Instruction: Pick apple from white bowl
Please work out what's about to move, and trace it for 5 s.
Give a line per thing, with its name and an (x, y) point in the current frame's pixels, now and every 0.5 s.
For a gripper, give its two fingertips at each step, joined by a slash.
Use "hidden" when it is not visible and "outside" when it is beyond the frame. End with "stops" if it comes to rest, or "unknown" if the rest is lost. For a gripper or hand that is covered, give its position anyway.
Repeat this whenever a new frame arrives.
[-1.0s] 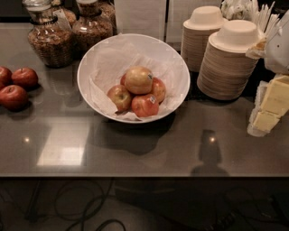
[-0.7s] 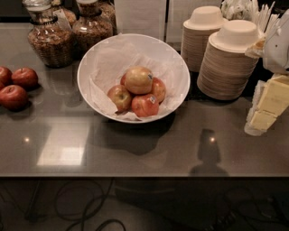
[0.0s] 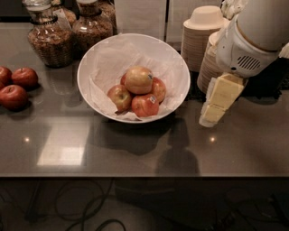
robot gripper: (206, 124)/(215, 51) (199, 124)/(206, 52) (192, 124)/(197, 53) (185, 123)/(189, 54) (177, 122)/(180, 55) (166, 117)/(167, 50) (155, 112)/(154, 46) (146, 107)/(144, 42) (140, 103)/(139, 42) (140, 105)/(138, 50) (137, 101)/(135, 58)

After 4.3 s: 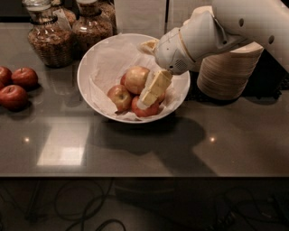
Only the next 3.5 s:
yellow-red apple: (139, 80) (139, 80) (139, 80) (139, 80) (139, 80) (136, 75) (136, 61) (136, 47)
robot gripper: (142, 106)/(139, 47) (138, 102)/(136, 55) (134, 99)/(134, 63) (131, 95)/(132, 68) (131, 93)/(131, 69) (128, 89)/(129, 64) (129, 76)/(127, 48) (131, 65)/(126, 34)

